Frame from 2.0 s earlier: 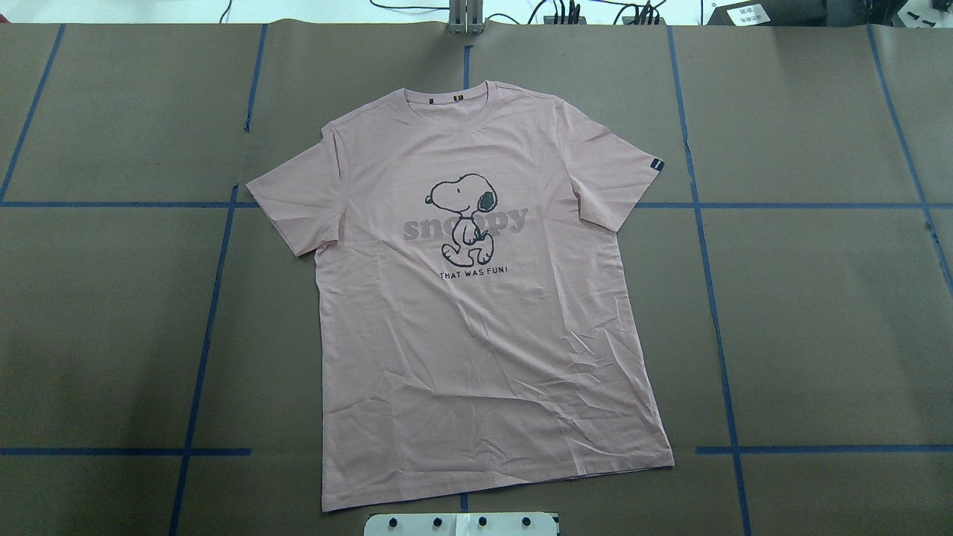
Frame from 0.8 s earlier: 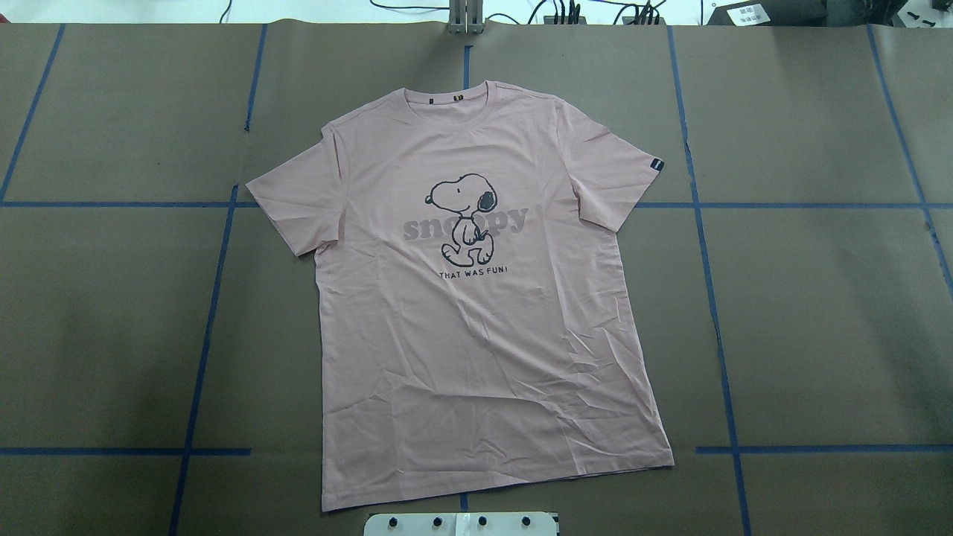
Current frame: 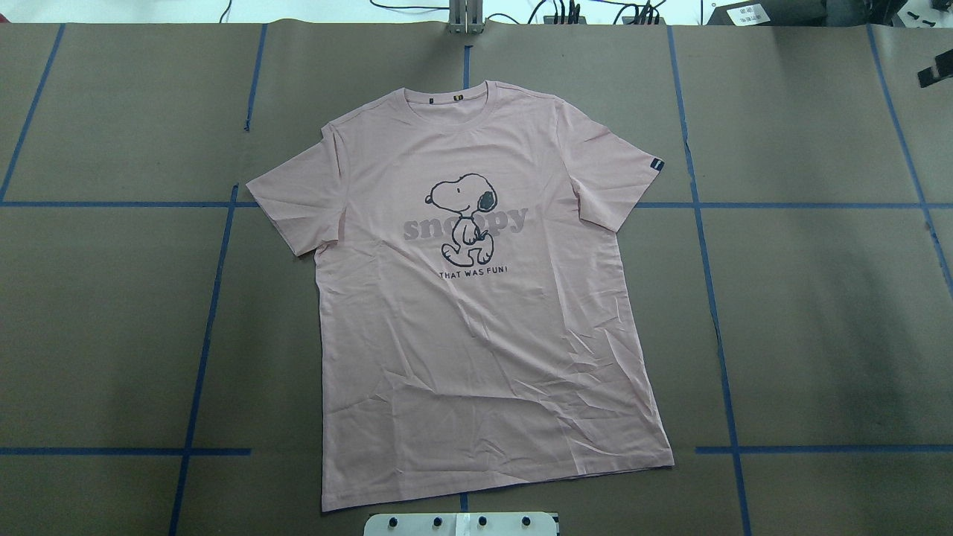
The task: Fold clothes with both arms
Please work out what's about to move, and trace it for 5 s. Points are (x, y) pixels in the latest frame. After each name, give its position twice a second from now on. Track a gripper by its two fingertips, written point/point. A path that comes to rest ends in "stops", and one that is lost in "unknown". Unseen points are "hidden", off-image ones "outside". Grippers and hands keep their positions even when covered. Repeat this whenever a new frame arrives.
robot's left gripper: outside outside/(9, 56) (5, 58)/(49, 91) stops
robot's right gripper: (917, 81)/outside (746, 99)/(799, 95) (660, 131)/(707, 131) (638, 143)/(672, 144) (639, 152)/(668, 153) (642, 155)/(670, 156) (641, 158)/(666, 159) (647, 156)/(654, 156) (631, 146)/(632, 146) (550, 150)/(551, 150) (533, 152)/(551, 156)

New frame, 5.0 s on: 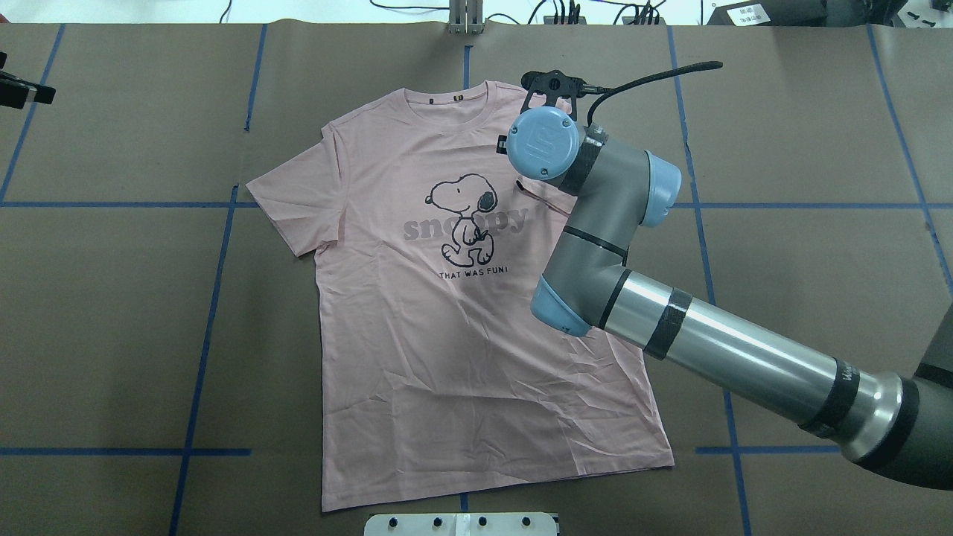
robot's left gripper: (8, 62)/(53, 95) (46, 82)/(89, 110) (143, 114)/(186, 126) (220, 156)/(249, 159) (233, 178)/(259, 180) (240, 181)/(262, 183) (245, 184)/(266, 186) (255, 191)/(269, 193) (267, 187)/(267, 187) (296, 170)/(296, 170) (342, 170)/(343, 170)
robot's right gripper: (531, 151)/(553, 155) (550, 119)/(603, 118) (678, 99)/(731, 88) (771, 125)/(819, 111) stops

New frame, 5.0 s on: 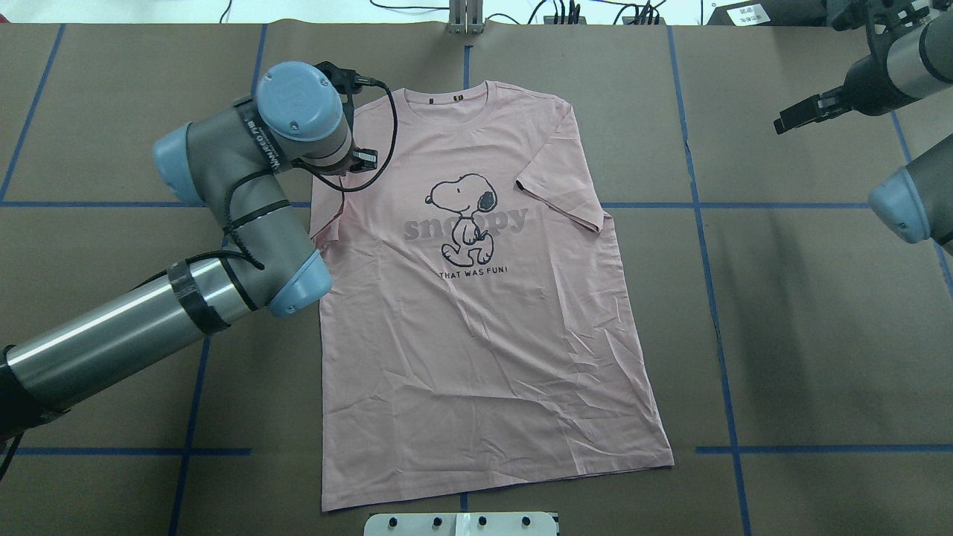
robot's left gripper: (344, 169)/(345, 170) (345, 167)/(361, 169) (330, 168)/(382, 179) (323, 219)/(381, 229) (339, 326)/(399, 329) (328, 405)/(382, 399) (324, 467)/(359, 461) (313, 489)/(347, 483) (317, 500)/(343, 495) stops
robot's right gripper: (777, 128)/(826, 113) (775, 127)/(823, 112) (757, 127)/(807, 117) (708, 201)/(760, 197) (693, 312)/(750, 312) (660, 379)/(717, 382) (654, 389)/(712, 392) stops

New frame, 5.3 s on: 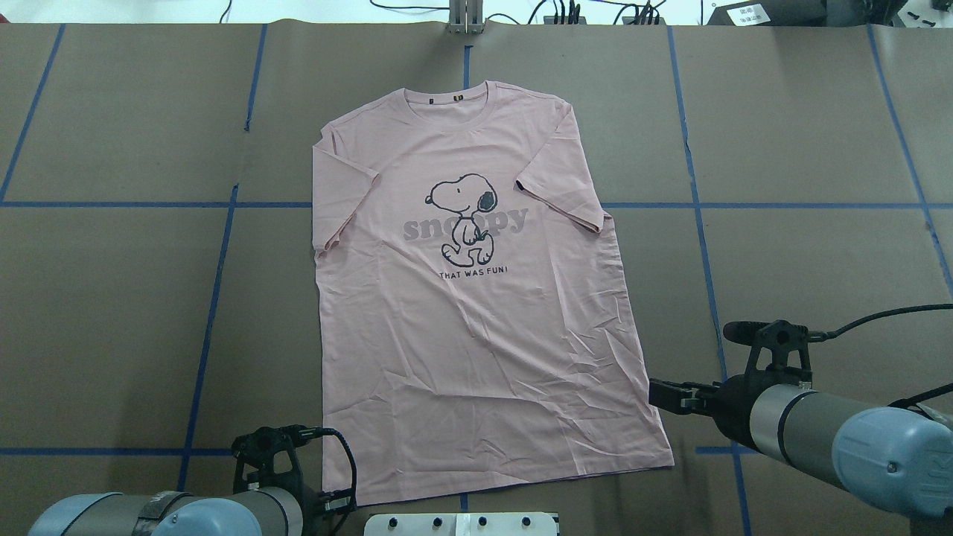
pink Snoopy T-shirt: (475, 301) (475, 301) (475, 301) (475, 301) (475, 301) (475, 301) (475, 301) (475, 301) (475, 301) (474, 307) (472, 328)
robot's left gripper: (323, 500)/(335, 498) (329, 499)/(330, 499) (332, 496)/(332, 496) (332, 488)/(333, 488) (333, 485)/(334, 485) (334, 481)/(335, 480) (334, 479)/(335, 478) (333, 477)/(334, 477) (333, 477)/(334, 477) (334, 478)/(335, 477) (317, 479)/(318, 479)
robot's right gripper: (652, 385)/(710, 388) (652, 386)/(710, 389) (650, 400)/(703, 404) (656, 428)/(690, 429) (655, 437)/(686, 439) (651, 441)/(678, 442) (650, 442)/(675, 443) (651, 446)/(673, 446) (652, 449)/(670, 450) (663, 451)/(664, 451) (668, 450)/(670, 450)

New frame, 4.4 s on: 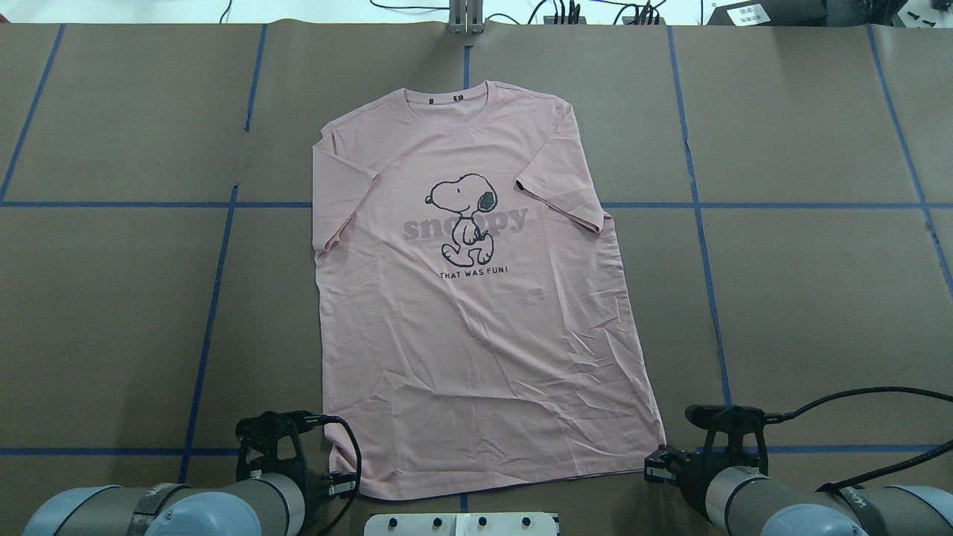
pink Snoopy T-shirt: (475, 301) (473, 322) (471, 342) (468, 336) (463, 273) (461, 260) (460, 254) stops
robot's left gripper: (334, 478)/(334, 477) (330, 474)/(331, 474) (267, 476)/(269, 476) (275, 429)/(276, 429) (277, 290)/(279, 290) (279, 202)/(280, 202) (288, 161)/(289, 161) (300, 161)/(300, 161) (304, 169)/(305, 169) (281, 169)/(319, 178) (259, 246)/(314, 253)
robot's right gripper: (661, 451)/(662, 451) (664, 449)/(666, 449) (691, 469)/(692, 469) (673, 423)/(674, 423) (632, 279)/(633, 279) (621, 204)/(622, 205) (608, 173)/(610, 173) (611, 159)/(612, 160) (603, 162)/(608, 163) (578, 153)/(626, 152) (609, 142)/(664, 135)

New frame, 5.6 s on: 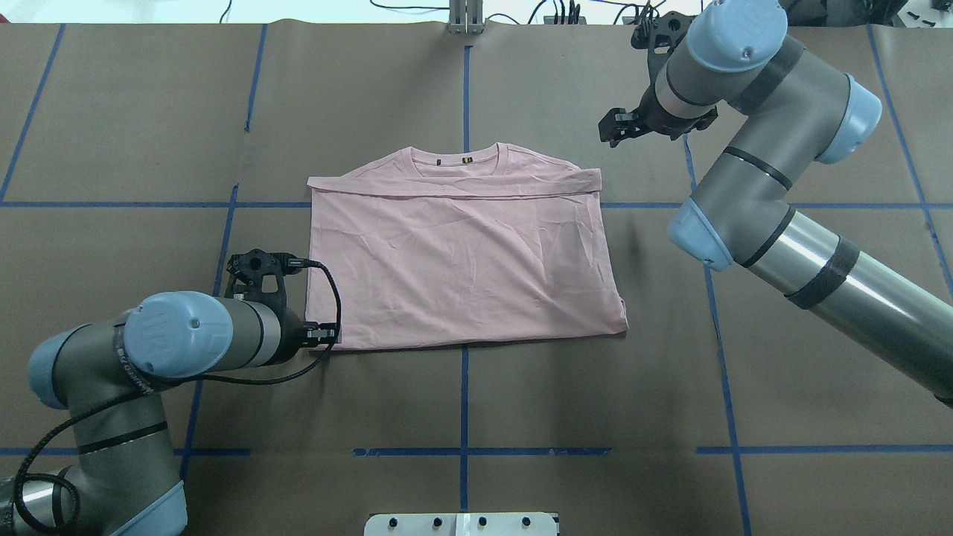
pink Snoopy T-shirt: (463, 252) (463, 252) (463, 252) (463, 252) (463, 252) (463, 252) (463, 252) (463, 252) (449, 244) (422, 225) (391, 198)
robot's left gripper: (301, 334)/(334, 333) (309, 345)/(334, 345) (318, 342)/(318, 342) (292, 313)/(300, 314) (282, 312)/(317, 317) (292, 322)/(324, 327) (301, 331)/(327, 336) (317, 340)/(317, 341) (298, 313)/(298, 313) (250, 195)/(251, 195) (257, 97)/(257, 97)

